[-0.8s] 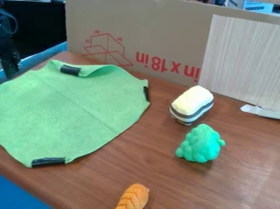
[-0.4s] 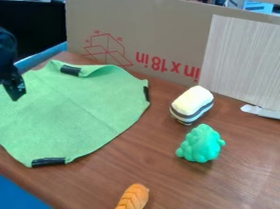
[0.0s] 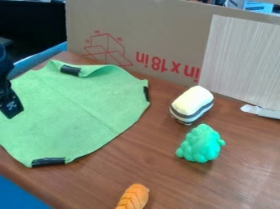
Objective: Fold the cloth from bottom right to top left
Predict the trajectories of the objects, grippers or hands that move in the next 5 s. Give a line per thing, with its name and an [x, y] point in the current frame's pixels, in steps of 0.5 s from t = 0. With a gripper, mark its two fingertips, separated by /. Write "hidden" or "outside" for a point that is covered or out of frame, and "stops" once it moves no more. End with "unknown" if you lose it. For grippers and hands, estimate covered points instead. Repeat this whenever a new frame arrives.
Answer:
green cloth: [65, 108] [65, 108] [65, 108] [65, 108] [65, 108] [67, 106] [68, 103] [69, 99] [68, 94] [65, 87] [66, 85]
black robot gripper: [10, 118]/[20, 110] [10, 143]/[20, 135] [17, 161]/[24, 152] [35, 170]/[36, 156] [52, 179]/[47, 161] [47, 152]/[44, 139] [42, 125]/[41, 118] [44, 93]/[43, 89] [51, 74]/[50, 71] [58, 60]/[57, 57] [60, 56]/[58, 51]

